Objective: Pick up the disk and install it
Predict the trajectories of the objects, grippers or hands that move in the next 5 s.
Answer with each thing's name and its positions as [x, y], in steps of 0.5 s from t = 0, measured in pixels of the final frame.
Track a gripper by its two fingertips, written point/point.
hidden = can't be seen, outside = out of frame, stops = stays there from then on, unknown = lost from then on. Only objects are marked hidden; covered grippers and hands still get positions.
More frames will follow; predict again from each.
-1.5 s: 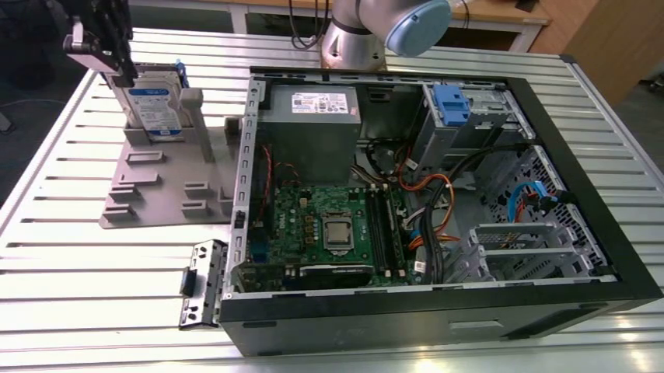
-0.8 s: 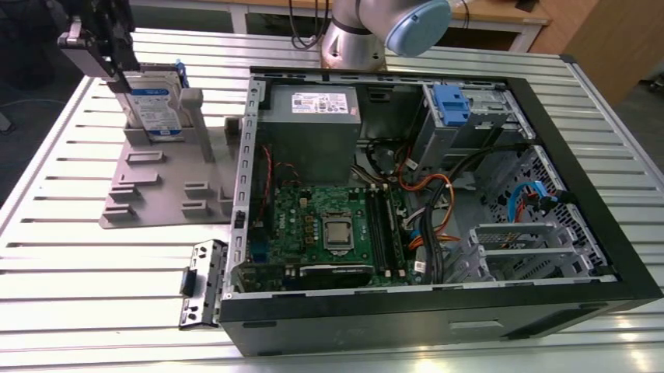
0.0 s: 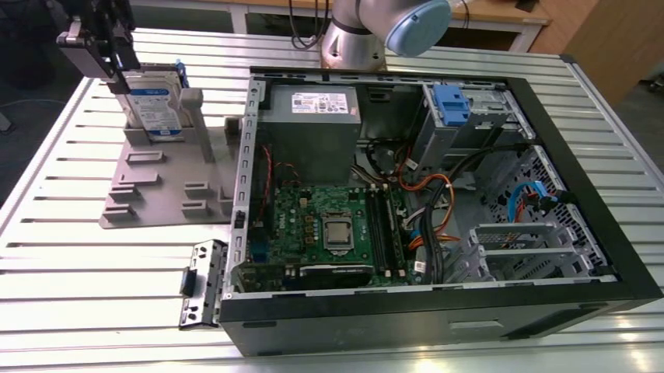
gripper: [132, 68]/[122, 92] [133, 69]/[122, 92] [133, 69]/[123, 92] [134, 68]/[123, 91] [135, 66]/[125, 89] [135, 65]/[126, 88] [136, 64]/[127, 86] [139, 59]/[129, 81] [139, 56]/[130, 77] [137, 58]/[128, 79] [138, 62]/[130, 83]

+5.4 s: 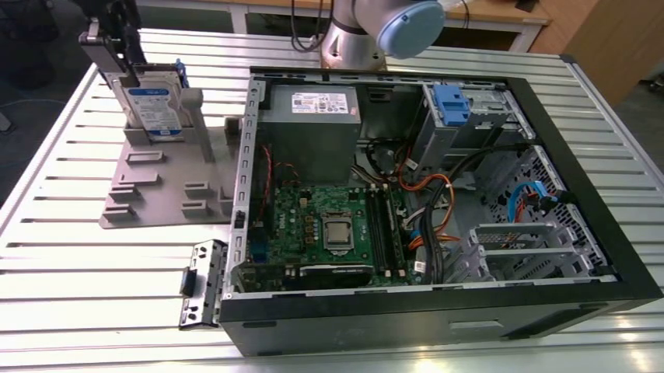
gripper: [140, 64]/[133, 85] [139, 66]/[132, 87] [140, 70]/[134, 91] [142, 75]/[135, 95] [143, 79]/[136, 100] [144, 81]/[137, 101] [144, 81]/[137, 101] [143, 85]/[139, 99] stops

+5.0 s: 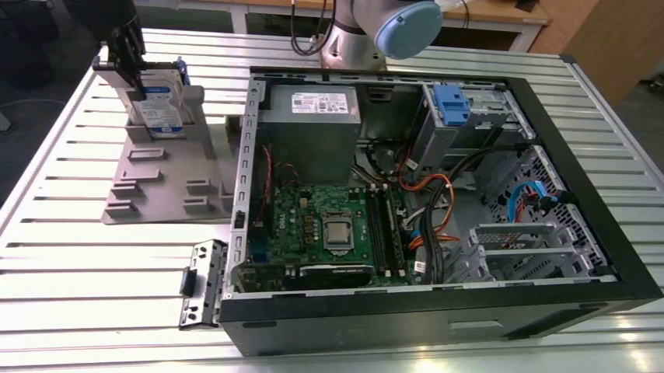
hard disk in blue caddy: [153, 100] [153, 99] [152, 96] [150, 93] [150, 90] [148, 87] [147, 84] [146, 81] [145, 78] [144, 75] [143, 73]
gripper: [143, 87]/[139, 98] [142, 86]/[139, 97] [141, 83]/[137, 94] [140, 80]/[136, 91] [139, 77]/[135, 88] [137, 74]/[133, 85] [136, 71]/[132, 82] [134, 68]/[130, 79] [133, 65]/[129, 76] [132, 62]/[128, 73] [131, 59]/[126, 70]

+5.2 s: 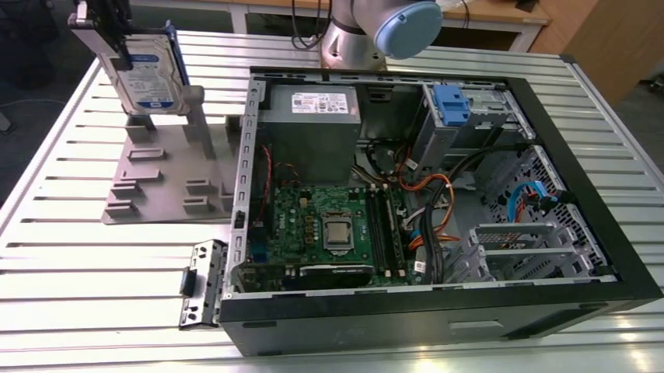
hard disk in blue caddy: [143, 72] [142, 69] [141, 66] [139, 62] [138, 59] [137, 56] [136, 53] [135, 50] [134, 47] [133, 43] [132, 40]
gripper: [130, 57]/[126, 68] [128, 54]/[124, 65] [127, 50]/[122, 61] [125, 46]/[120, 57] [123, 43]/[119, 54] [122, 40]/[117, 51] [121, 37]/[116, 48] [119, 34]/[114, 45] [118, 30]/[113, 41] [116, 26]/[111, 37] [114, 22]/[109, 33]

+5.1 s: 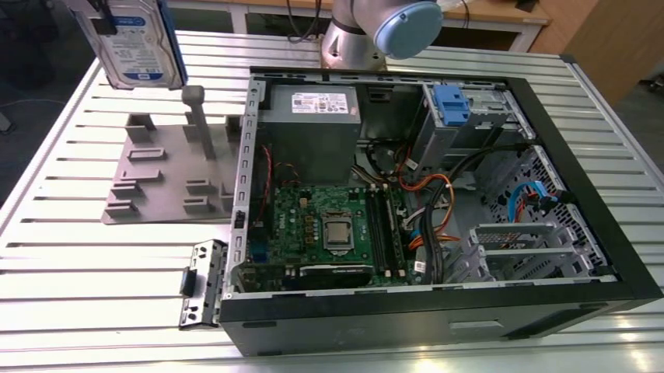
hard disk in blue caddy: [132, 39] [130, 36] [129, 32] [128, 29] [127, 26] [126, 23] [125, 20] [124, 17] [123, 13] [122, 10] [120, 7]
gripper: [114, 21]/[108, 32] [112, 17]/[106, 28] [110, 13]/[105, 24] [109, 10]/[103, 21] [107, 6]/[101, 17] [105, 2]/[99, 13] outside/[98, 9] outside/[96, 5] outside/[94, 1] outside outside

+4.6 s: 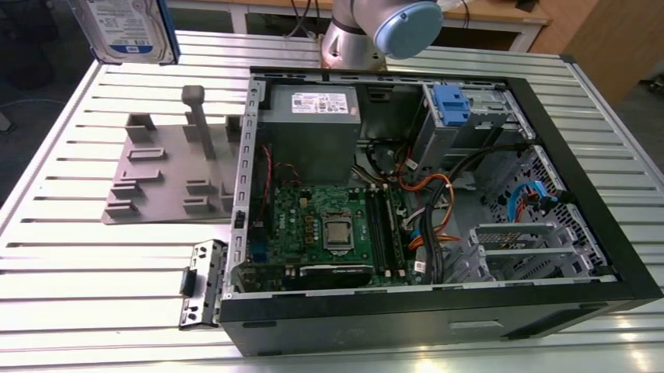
hard disk in blue caddy: [121, 9] [120, 6] [118, 3] [117, 1] [116, 0] [115, 0] [114, 0] stops

